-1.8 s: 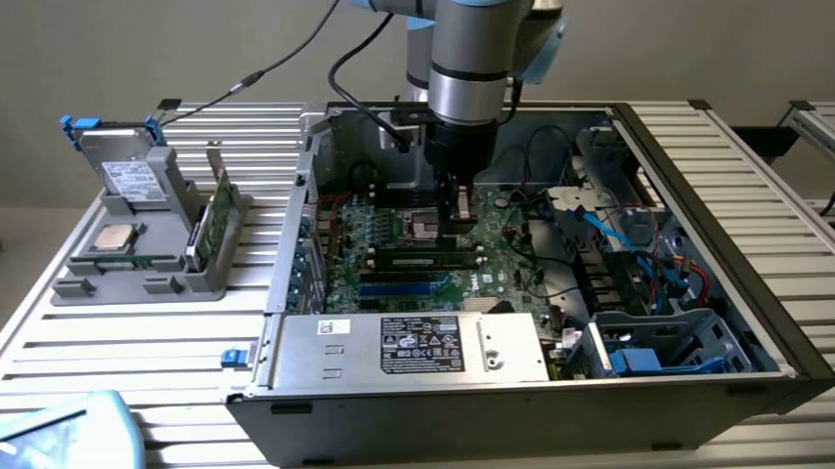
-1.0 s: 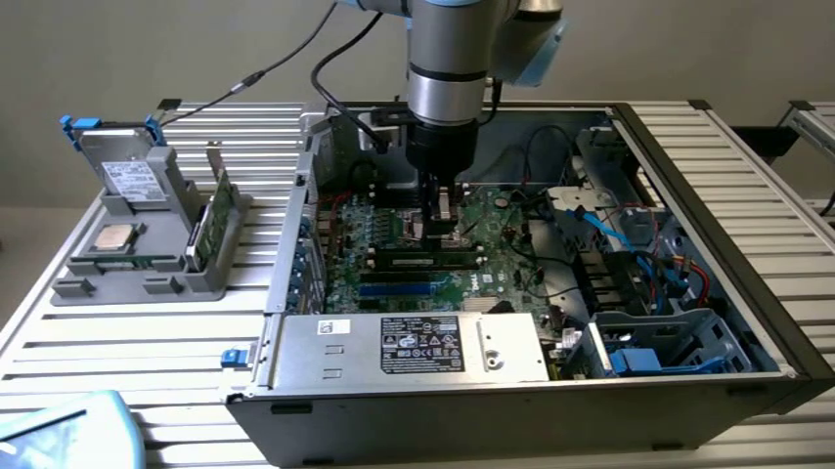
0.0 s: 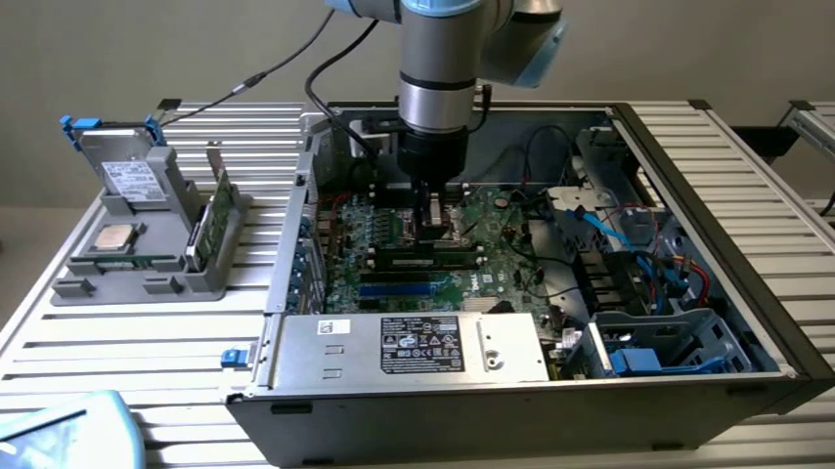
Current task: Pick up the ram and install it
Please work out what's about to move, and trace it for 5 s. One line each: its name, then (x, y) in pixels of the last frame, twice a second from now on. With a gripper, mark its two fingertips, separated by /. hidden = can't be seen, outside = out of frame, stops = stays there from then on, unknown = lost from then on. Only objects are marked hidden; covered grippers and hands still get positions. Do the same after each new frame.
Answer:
gripper: (422, 251)/(422, 252) (422, 250)/(422, 251) (427, 242)/(427, 242) stops

